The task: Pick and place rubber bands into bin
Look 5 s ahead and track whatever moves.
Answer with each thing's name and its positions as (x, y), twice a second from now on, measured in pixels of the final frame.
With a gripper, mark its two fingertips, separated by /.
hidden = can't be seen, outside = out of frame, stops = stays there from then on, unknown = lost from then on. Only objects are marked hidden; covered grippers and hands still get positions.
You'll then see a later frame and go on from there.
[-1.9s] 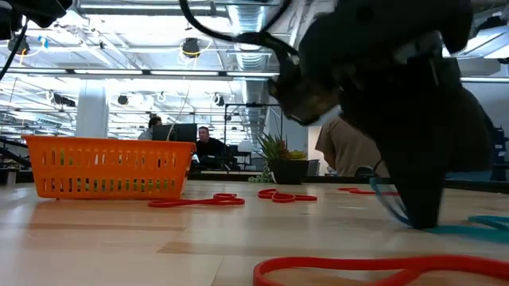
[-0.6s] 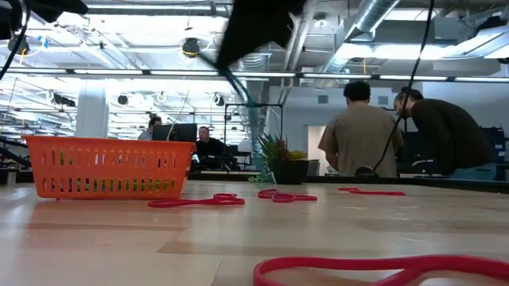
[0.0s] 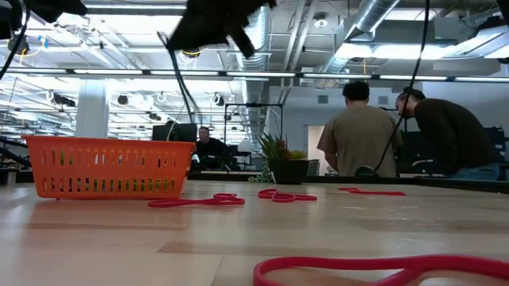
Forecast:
teal rubber band: (181, 83) (173, 95) (140, 116) (119, 129) hidden hidden hidden hidden hidden hidden hidden
red rubber band: (286, 195) (286, 195) (286, 195) (286, 195) (286, 195) (286, 195) (286, 195) (286, 195) (286, 196) (286, 191) (272, 146)
robot's left gripper: (85, 10)/(78, 3) (85, 12)/(78, 4) (85, 12)/(78, 4) (85, 12)/(78, 4) (85, 12)/(77, 4) (79, 13)/(70, 5) (73, 22)/(63, 14) (71, 20)/(60, 11) stops
robot's right gripper: (166, 48)/(166, 48) (158, 57)/(158, 57) (136, 93)/(138, 95) (132, 94)/(139, 100) (128, 82)/(135, 88) (137, 66)/(143, 73) (266, 123)/(270, 125) (278, 180)/(283, 179) (268, 188)/(273, 187) (271, 215)/(276, 212) (270, 139)/(270, 139)

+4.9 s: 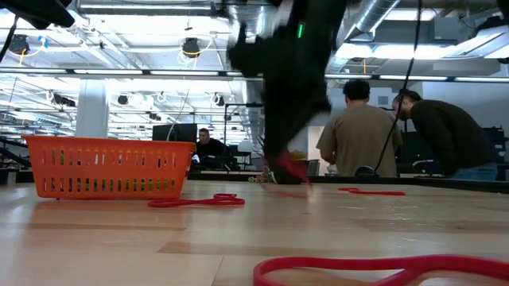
red rubber band: (286, 168) (213, 54) (147, 110) hidden hidden hidden hidden hidden hidden hidden hidden
red rubber band: (371, 191) (371, 191) (371, 191) (371, 191) (371, 191) (371, 191) (371, 191) (371, 191) (323, 153) (264, 105) (216, 66)
robot's left gripper: (70, 21)/(58, 12) (84, 16)/(75, 8) outside outside outside outside outside outside outside outside outside
robot's right gripper: (270, 167)/(271, 167) (208, 41)/(208, 41) (137, 111)/(138, 111) (141, 123)/(151, 129) (241, 82)/(247, 89) (337, 92)/(341, 92) (357, 173)/(361, 171) (357, 190)/(362, 189) (355, 200)/(360, 199) (339, 192)/(339, 192) (190, 24)/(190, 24)

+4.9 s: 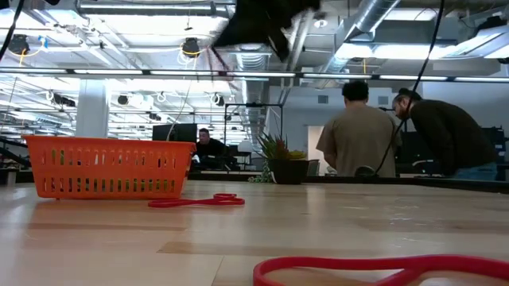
red rubber band: (197, 201) (197, 201) (197, 201) (197, 201) (197, 201) (197, 201) (198, 201) (200, 201) (177, 150) (123, 62) (108, 115)
orange plastic basket: (110, 168) (110, 168) (110, 168) (110, 168) (110, 168) (110, 168) (103, 168) (94, 168) (91, 168) (86, 168) (86, 168)
robot's left gripper: outside outside outside outside (167, 66)/(160, 57) (209, 141)/(196, 142) (232, 188)/(227, 192) (222, 210)/(218, 214) (189, 164)/(189, 164) (126, 37)/(126, 37) (108, 109)/(107, 109)
robot's right gripper: (214, 56)/(215, 56) (145, 89)/(145, 89) (127, 112)/(135, 117) outside/(184, 8) outside outside outside outside outside outside outside

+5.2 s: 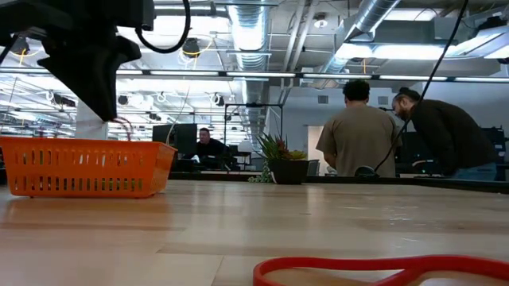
robot's left gripper: (111, 118)/(109, 119) (136, 110)/(129, 109) (155, 75)/(143, 66) (101, 100)/(86, 94) (70, 93)/(52, 87) (65, 93)/(47, 88) (66, 92)/(49, 87) (54, 86)/(35, 80) (72, 82)/(57, 77) (80, 80)/(65, 77) (88, 78)/(72, 77)
robot's right gripper: outside outside outside outside/(377, 38) (504, 204)/(501, 234) (417, 217)/(419, 227) (377, 232)/(373, 236) (461, 242)/(450, 247) (450, 256)/(440, 256) (430, 247)/(424, 252) (498, 275)/(492, 274)

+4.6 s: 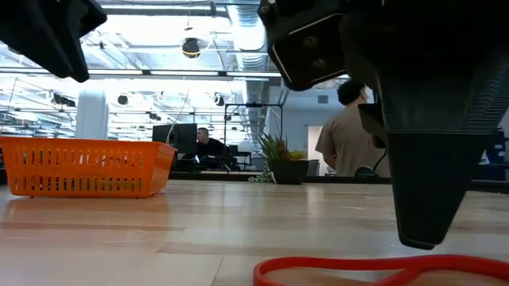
red rubber band: (383, 272) (375, 271) (367, 271) (354, 269) (341, 267) (330, 267) stops
robot's left gripper: (83, 79)/(68, 76) (87, 78)/(71, 77) (91, 77)/(76, 76) (93, 81)/(79, 81) (92, 81)/(80, 81) (88, 83)/(77, 81) (84, 84)/(74, 81) (134, 81)/(133, 81) (113, 99)/(108, 97) stops
robot's right gripper: (428, 248)/(425, 253) (500, 276)/(496, 276) outside outside (366, 284)/(365, 284) (326, 227)/(326, 228) (454, 255)/(436, 253) (459, 206)/(444, 207) (408, 178)/(402, 182) (440, 206)/(431, 206) (420, 225)/(411, 222)

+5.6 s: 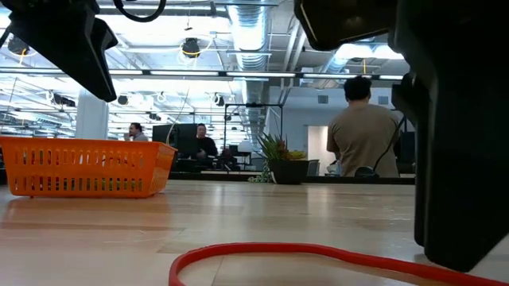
red rubber band: (330, 269) (330, 269) (330, 269) (332, 267) (279, 191) (188, 124) (147, 97) (113, 99) hidden hidden hidden
robot's left gripper: (112, 99)/(106, 98) (112, 99)/(106, 98) (112, 99)/(106, 98) (111, 99)/(106, 98) (112, 99)/(106, 98) (112, 99)/(107, 97) (108, 100)/(103, 98) (110, 105)/(105, 103) (126, 102)/(121, 103) (80, 105)/(77, 104) outside
robot's right gripper: (441, 267)/(430, 252) (437, 221)/(420, 216) (442, 251)/(420, 240) outside/(407, 284) (277, 111)/(277, 111) (183, 74)/(183, 74) (135, 38)/(135, 38) (121, 44)/(122, 44) (120, 43)/(127, 46) (220, 42)/(223, 37) outside

